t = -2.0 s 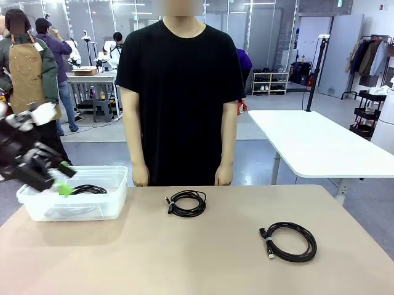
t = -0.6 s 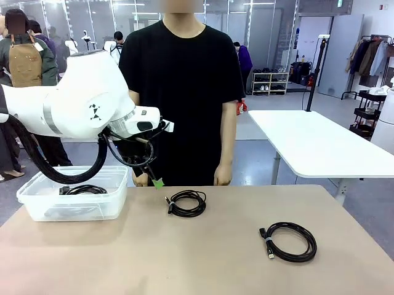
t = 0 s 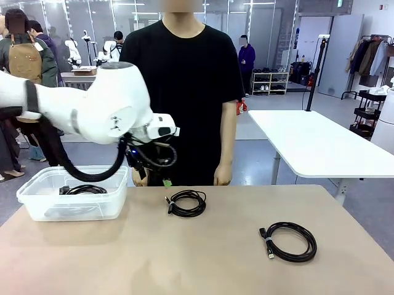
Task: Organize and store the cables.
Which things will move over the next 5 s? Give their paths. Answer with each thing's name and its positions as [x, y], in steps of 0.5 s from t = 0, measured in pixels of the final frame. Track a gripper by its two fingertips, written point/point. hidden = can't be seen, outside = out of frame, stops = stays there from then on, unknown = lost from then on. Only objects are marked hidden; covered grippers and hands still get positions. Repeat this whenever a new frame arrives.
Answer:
coiled black cable: [187, 203] [187, 203] [187, 203] [187, 203] [186, 205] [187, 200] [186, 195] [185, 189] [183, 183] [152, 173] [121, 166]
robot's left gripper: [167, 187]/[145, 177] [182, 186]/[157, 187] [183, 196]/[160, 198] [174, 205]/[164, 206] [173, 207]/[169, 208] [174, 205]/[170, 206] [171, 183]/[167, 183] [170, 184]/[165, 184] [169, 183]/[164, 184] [144, 167]/[139, 166] [105, 161]/[100, 161]

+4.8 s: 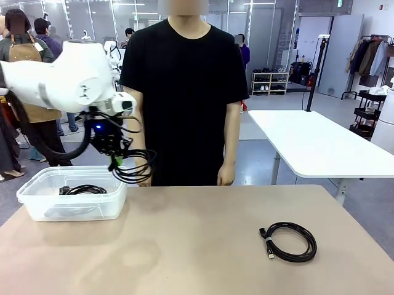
coiled black cable: [133, 167] [103, 166] [86, 174] [82, 185] [82, 191] stops
robot's left gripper: [120, 164]/[115, 163] [86, 161]/[82, 160] [72, 174]/[68, 173] [69, 185]/[65, 185] [75, 185]/[56, 185] [79, 180]/[56, 180] [79, 180]/[55, 180] [79, 180]/[55, 180] [80, 179]/[56, 179] [67, 171]/[43, 171] [28, 202]/[7, 196]

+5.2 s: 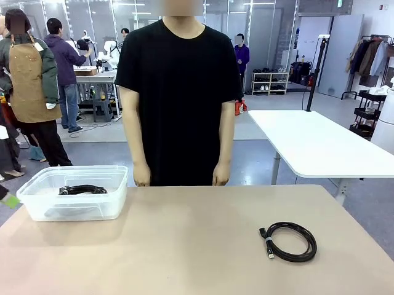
robot's left gripper: [14, 205]/outside [3, 209]/outside stops
robot's right gripper: outside outside outside outside [346, 196]/[335, 207] [304, 213]/[286, 220] [284, 224]/[261, 229] [282, 235]/[257, 239] [276, 241]/[260, 245] [271, 241]/[264, 243] [270, 241]/[266, 242]

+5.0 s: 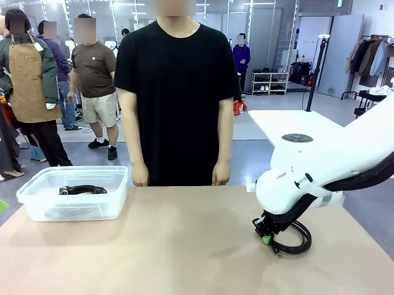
coiled black cable: [288, 237] [287, 236] [273, 234] [230, 236] [188, 243] [176, 247] stops
robot's left gripper: [3, 209]/outside [3, 209]/outside [3, 209]/outside [3, 209]/outside [3, 209]/outside [3, 209]/outside outside [5, 206]/outside [78, 220]/[58, 208] [113, 221]/[85, 213] [114, 221]/[86, 213]
robot's right gripper: [270, 241]/[266, 242] [270, 241]/[266, 242] [259, 236]/[255, 237] [208, 234]/[204, 235] [167, 248]/[163, 249] [160, 251]/[151, 253] [165, 248]/[150, 251] [189, 220]/[164, 223] [247, 213]/[228, 218] [287, 202]/[270, 209] [285, 202]/[269, 210]

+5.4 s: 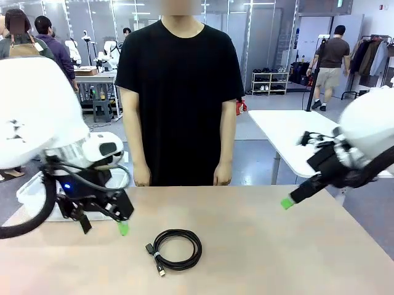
coiled black cable: [175, 250] [175, 250] [175, 250] [175, 250] [175, 250] [175, 250] [178, 249] [179, 237] [176, 225] [162, 215] [132, 196]
robot's left gripper: [123, 231]/[90, 228] [159, 234]/[122, 239] [166, 234]/[134, 241] [170, 242]/[140, 250] [171, 251]/[142, 261] [158, 257]/[157, 257] [161, 255]/[155, 257] [165, 240]/[160, 242] [152, 221]/[147, 222] [152, 226]/[147, 226] [126, 193]/[121, 193]
robot's right gripper: [297, 197]/[282, 205] [367, 183]/[358, 195] outside outside stops

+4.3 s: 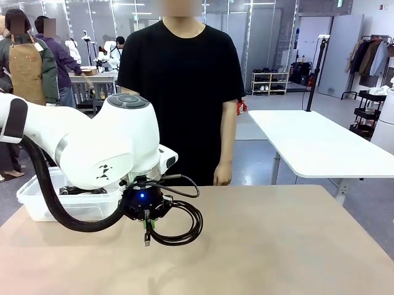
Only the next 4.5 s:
coiled black cable: [174, 223] [144, 204] [113, 185] [83, 166] [79, 172] [80, 179] [81, 189] stops
robot's left gripper: [152, 225]/[147, 225] [146, 212]/[141, 212] [91, 178]/[87, 177] [66, 166]/[62, 166] [62, 172]/[58, 172] [64, 180]/[60, 180] [72, 181]/[53, 181] [73, 177]/[46, 177] stops

